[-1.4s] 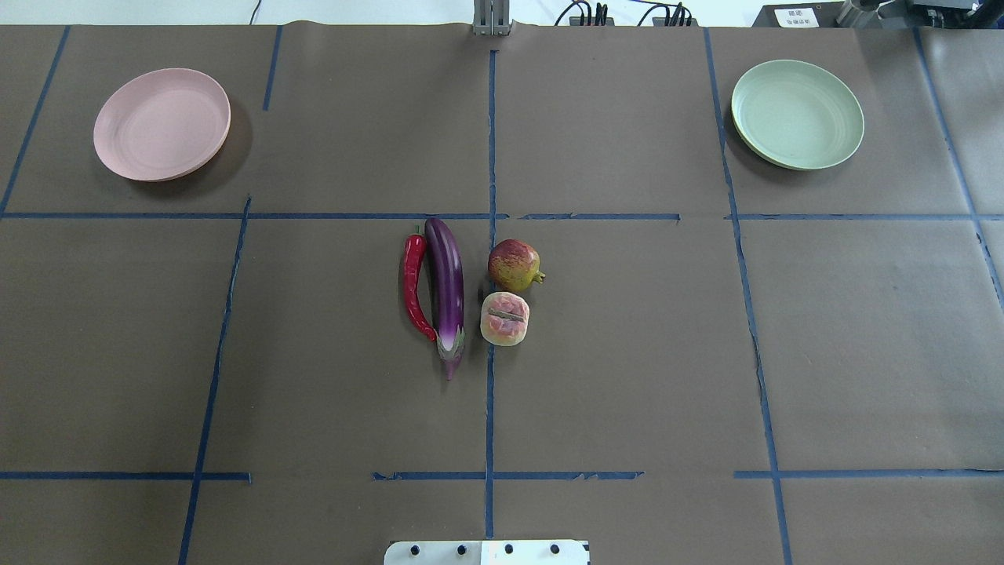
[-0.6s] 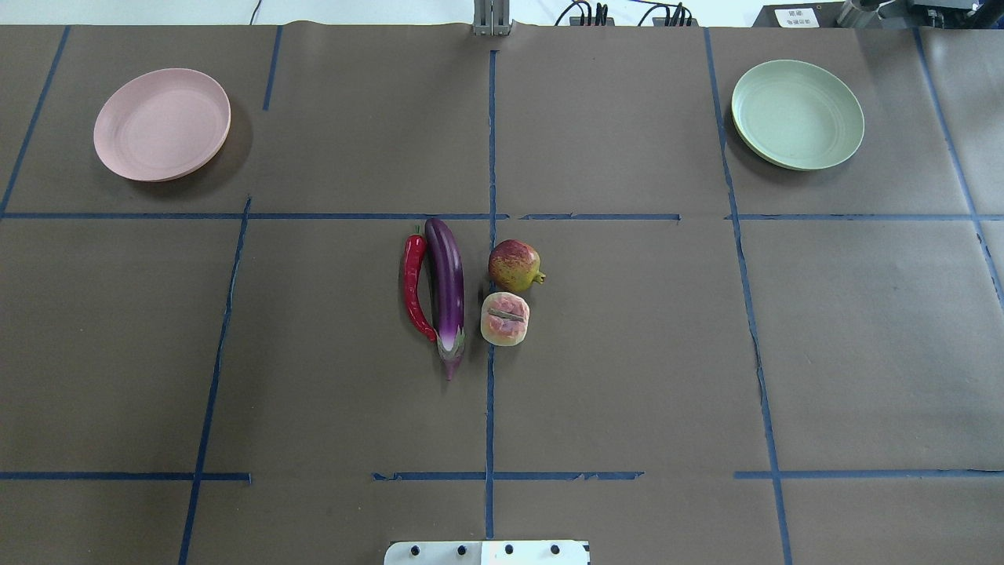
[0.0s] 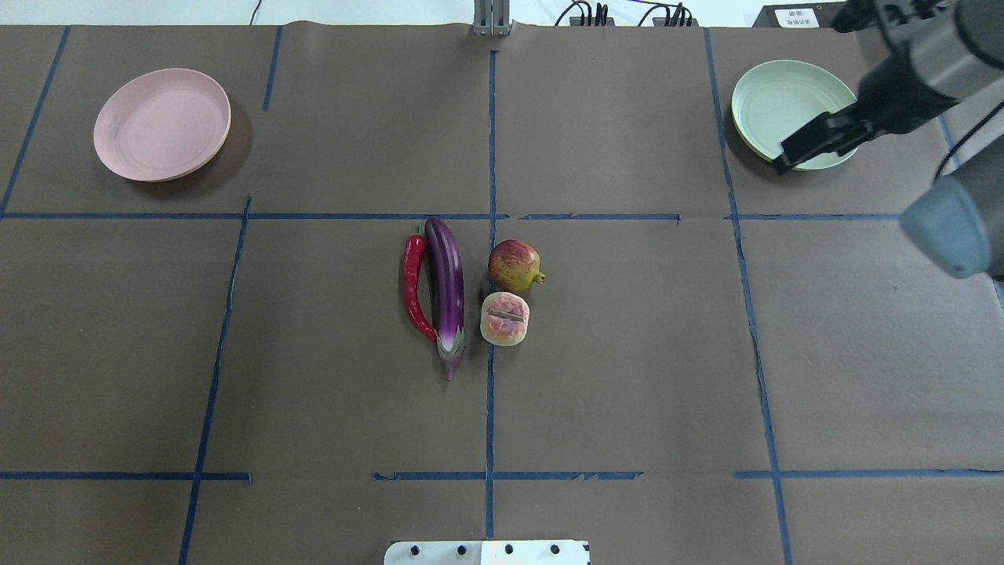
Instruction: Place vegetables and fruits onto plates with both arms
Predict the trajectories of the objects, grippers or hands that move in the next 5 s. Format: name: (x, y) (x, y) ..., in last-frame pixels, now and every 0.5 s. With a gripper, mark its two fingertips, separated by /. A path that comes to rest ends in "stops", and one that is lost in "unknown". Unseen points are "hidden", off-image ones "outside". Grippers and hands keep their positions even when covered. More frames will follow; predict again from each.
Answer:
red-green pomegranate: (515, 265) (515, 265) (515, 265) (523, 257) (567, 212) (611, 167) (666, 122) (789, 107) (825, 127) (826, 138) (825, 140)
robot's right gripper: (785, 156)/(838, 140) (582, 189)/(642, 176) (500, 226)/(557, 211) (484, 249)/(538, 232) (489, 256)/(537, 237) (518, 196)/(566, 180) (670, 107)/(714, 83) (782, 98)/(819, 76) (810, 125)/(846, 106) (808, 124)/(852, 106) (864, 86)/(912, 75)

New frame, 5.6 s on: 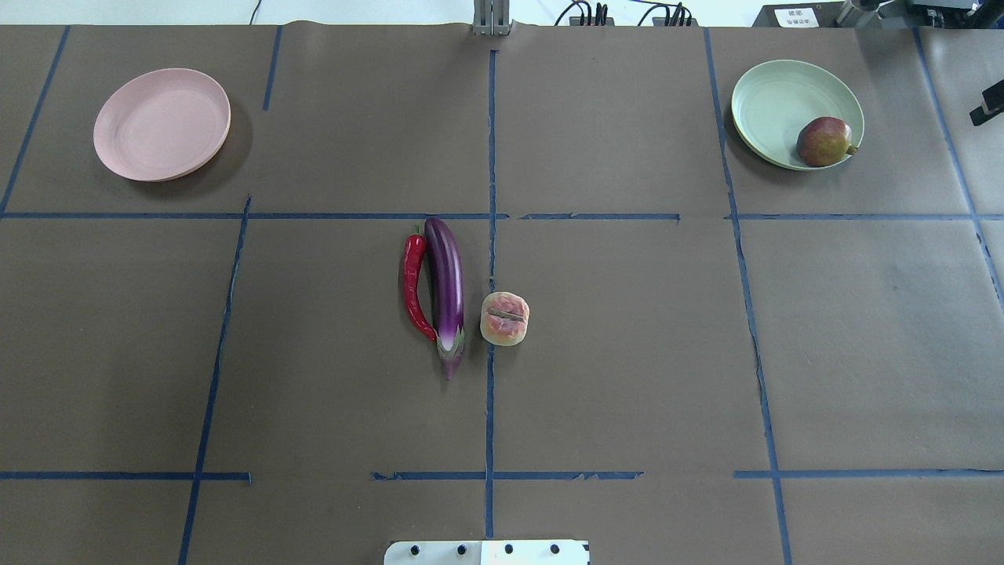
purple eggplant: (447, 295) (447, 295) (447, 295) (447, 295) (447, 295) (447, 295) (403, 236) (357, 174) (228, 104) (168, 110) (170, 123)
robot's left gripper: outside outside/(36, 180) (186, 219)/(249, 220) (357, 251)/(416, 241) (409, 280)/(464, 270) (426, 292)/(470, 283) (446, 281)/(470, 276) (387, 190)/(411, 185) (218, 99)/(242, 100) (158, 113)/(178, 116) (128, 108)/(178, 115)
robot's right gripper: (977, 117)/outside outside outside outside outside outside outside outside outside outside (995, 188)/outside

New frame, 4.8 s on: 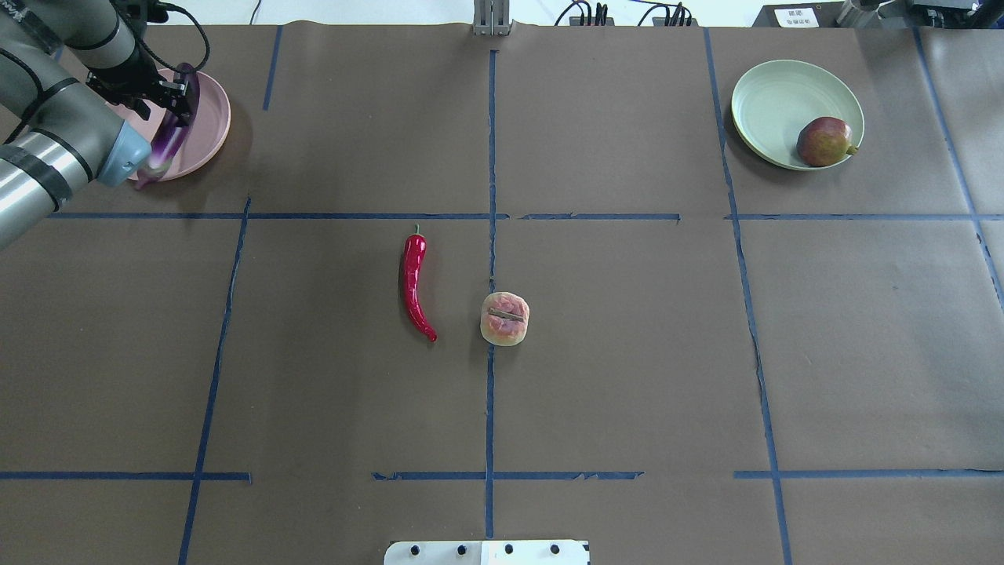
pale pink peach: (504, 319) (504, 319) (504, 319) (504, 319) (504, 319) (504, 319) (504, 319) (554, 255) (646, 138) (693, 118) (734, 115)
robot's left gripper: (149, 117)/(182, 122) (96, 93)/(150, 97) (89, 79)/(146, 82) (97, 78)/(154, 82) (109, 86)/(167, 89) (118, 92)/(176, 95) (124, 96)/(181, 99) (123, 101)/(180, 104) (131, 107)/(188, 110) (137, 110)/(194, 113) (139, 109)/(196, 113)
robot's right gripper: outside (947, 174)/(1000, 162) (771, 182)/(825, 173) (575, 233)/(637, 227) (488, 259)/(549, 255) (474, 285)/(533, 279) (477, 309)/(533, 301) (495, 259)/(541, 253) (613, 128)/(658, 116) (741, 89)/(779, 73) (765, 103)/(802, 87)

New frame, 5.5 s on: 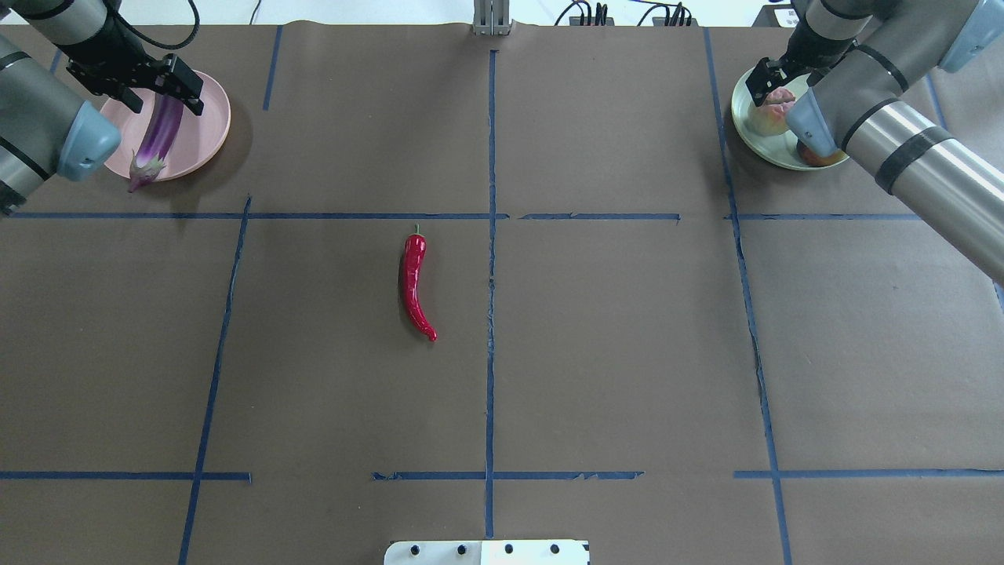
red chili pepper: (416, 287) (416, 287) (416, 287) (416, 287) (421, 286) (400, 248) (284, 158) (210, 116) (200, 122) stops
robot's left gripper: (144, 109)/(202, 112) (226, 155)/(283, 154) (309, 210)/(367, 204) (362, 260)/(418, 253) (394, 296)/(433, 292) (396, 272)/(408, 270) (275, 158)/(288, 157) (164, 120)/(177, 120) (140, 117)/(185, 119) (33, 93)/(89, 101) outside
robot's right gripper: (763, 82)/(814, 70) (851, 60)/(908, 50) (974, 177)/outside outside outside outside outside outside outside outside outside

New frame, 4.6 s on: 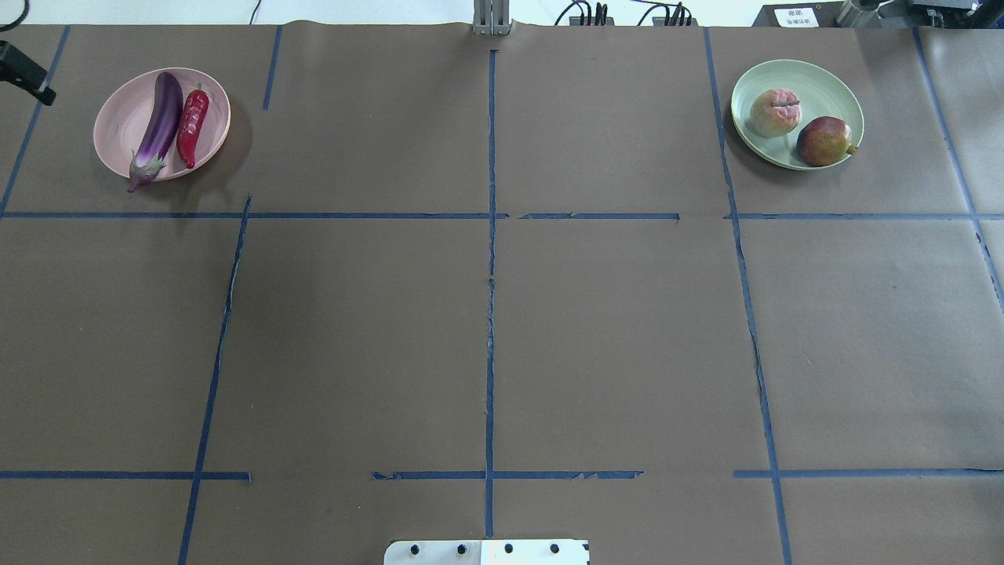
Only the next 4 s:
robot's left gripper: outside/(50, 102) outside outside outside stops

